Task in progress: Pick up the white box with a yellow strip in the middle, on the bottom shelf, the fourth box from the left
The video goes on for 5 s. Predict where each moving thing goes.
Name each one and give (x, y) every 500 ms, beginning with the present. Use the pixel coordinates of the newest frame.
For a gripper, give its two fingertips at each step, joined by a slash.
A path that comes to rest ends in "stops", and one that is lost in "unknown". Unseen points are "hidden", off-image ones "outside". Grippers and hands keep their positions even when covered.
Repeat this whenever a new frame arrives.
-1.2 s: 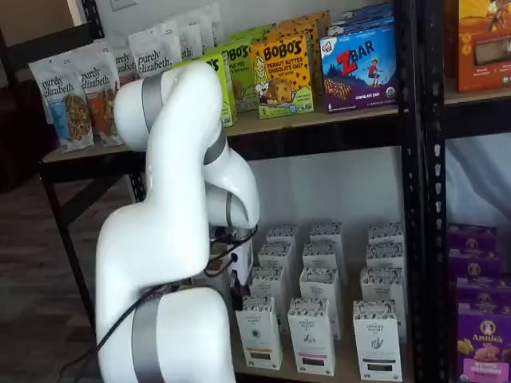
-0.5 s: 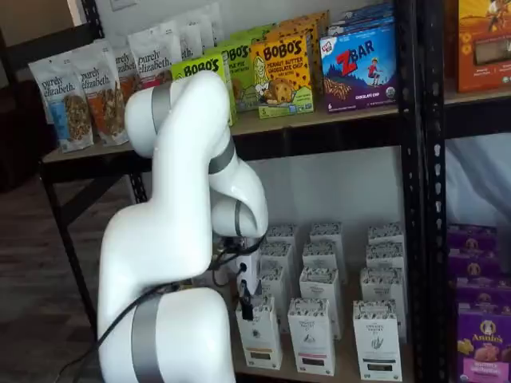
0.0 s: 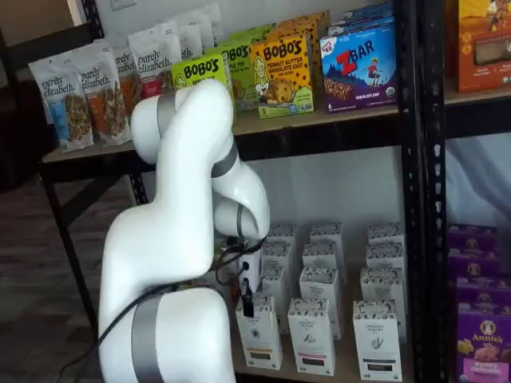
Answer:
gripper: (249, 307)/(257, 285) (250, 307)/(257, 285) (251, 306)/(258, 284) (251, 308)/(258, 285) (256, 311)/(263, 289) (257, 314)/(263, 292) (258, 316)/(264, 294) (258, 315)/(263, 297) (257, 315)/(262, 299) stops

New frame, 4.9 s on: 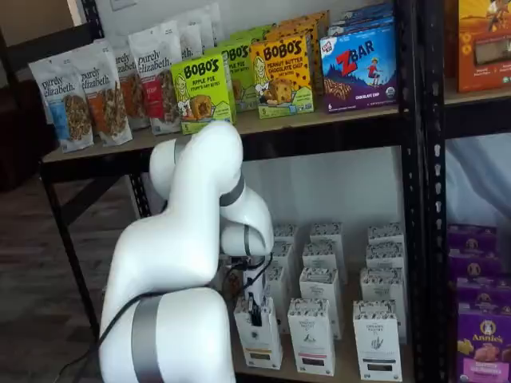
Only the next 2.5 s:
white box with yellow strip: (259, 334) (257, 338) (255, 345) (252, 350) (249, 355) (244, 356)
gripper: (257, 315)/(261, 302) (256, 319)/(260, 306) (254, 326)/(258, 312) (250, 332)/(255, 318) (246, 334)/(251, 318) (239, 336)/(244, 320)

